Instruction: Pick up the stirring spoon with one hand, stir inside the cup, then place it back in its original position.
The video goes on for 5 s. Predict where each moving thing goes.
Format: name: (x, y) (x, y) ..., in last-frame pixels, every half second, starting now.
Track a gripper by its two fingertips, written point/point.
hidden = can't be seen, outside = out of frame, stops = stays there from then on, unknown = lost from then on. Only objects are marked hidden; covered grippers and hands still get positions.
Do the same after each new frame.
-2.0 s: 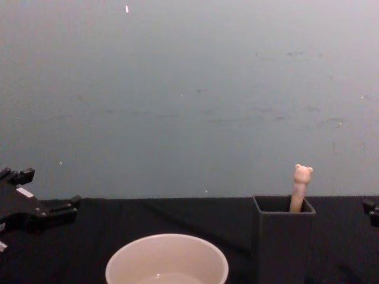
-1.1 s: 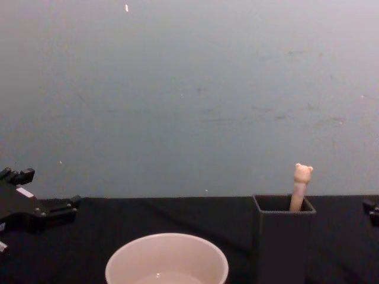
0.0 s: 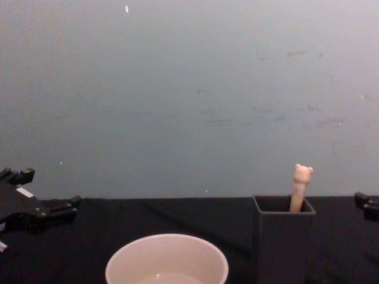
spoon with bear-shaped pink handle: (293, 224) (293, 224) (293, 224) (293, 224) (293, 224) (293, 224) (293, 223) (292, 217) (291, 182) (292, 130) (243, 156)
robot's right gripper: (361, 199)/outside (336, 186)/(369, 170) (300, 180)/(328, 168) (281, 185)/(310, 174) (280, 185)/(309, 174) (284, 183)/(304, 175) (293, 181)/(300, 178) (292, 176)/(298, 174) (294, 135)/(301, 132) (310, 62)/(317, 61) (246, 73)/(253, 70)

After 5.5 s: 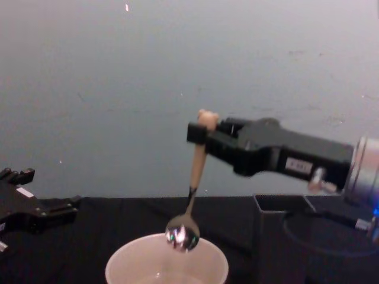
spoon with bear-shaped pink handle: (194, 182) (181, 218) (177, 233) (185, 233) (185, 247) (175, 253) (164, 243) (173, 233) (182, 235) (186, 254) (169, 249)
robot's right gripper: (194, 130)/(201, 124) (176, 172)/(183, 165) (171, 190)/(178, 183) (184, 184)/(191, 177) (200, 189)/(207, 182) (166, 205)/(174, 197) (160, 189)/(168, 182) (173, 181)/(181, 175) (187, 183)/(195, 177) (191, 203)/(199, 195) (158, 203)/(167, 196)

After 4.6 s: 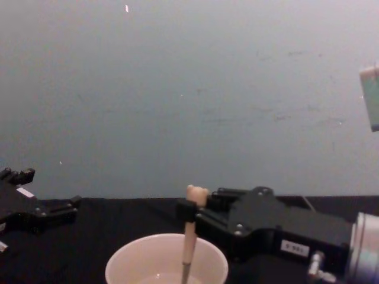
spoon with bear-shaped pink handle: (187, 258) (165, 246) (183, 230) (194, 237) (185, 249) (164, 249) (173, 252) (181, 255) (185, 251) (182, 237) (179, 222)
robot's right gripper: (185, 206)/(193, 198) (159, 198)/(168, 191) (178, 184)/(187, 178) (195, 187)/(203, 180) (181, 212)/(189, 203) (155, 186)/(164, 179) (175, 179)/(183, 173) (193, 191)/(201, 184) (162, 212)/(171, 203) (152, 181)/(161, 174) (169, 179)/(177, 172)

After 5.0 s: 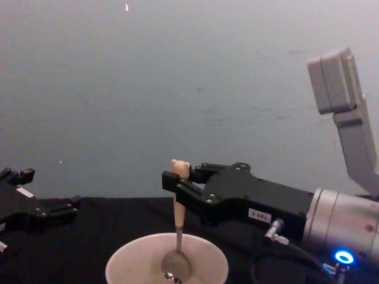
spoon with bear-shaped pink handle: (179, 222) (197, 174) (244, 111) (289, 110) (292, 127) (294, 143) (293, 170) (287, 204) (285, 221) (287, 222) (288, 223)
robot's right gripper: (169, 179)/(177, 172) (190, 125)/(199, 120) (250, 51)/(258, 48) (296, 57)/(304, 53) (310, 71)/(317, 67) (304, 87)/(311, 83) (292, 122)/(299, 117) (282, 161)/(289, 156) (278, 182)/(285, 178) (276, 182)/(286, 177) (266, 185)/(292, 171)

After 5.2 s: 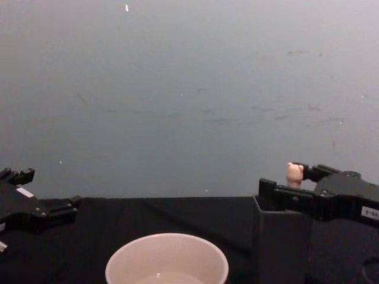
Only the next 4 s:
robot's right gripper: (264, 187)/(295, 170) (276, 117)/(314, 103) (324, 158)/(368, 147) (319, 198)/(362, 184) (319, 194)/(362, 181) stops

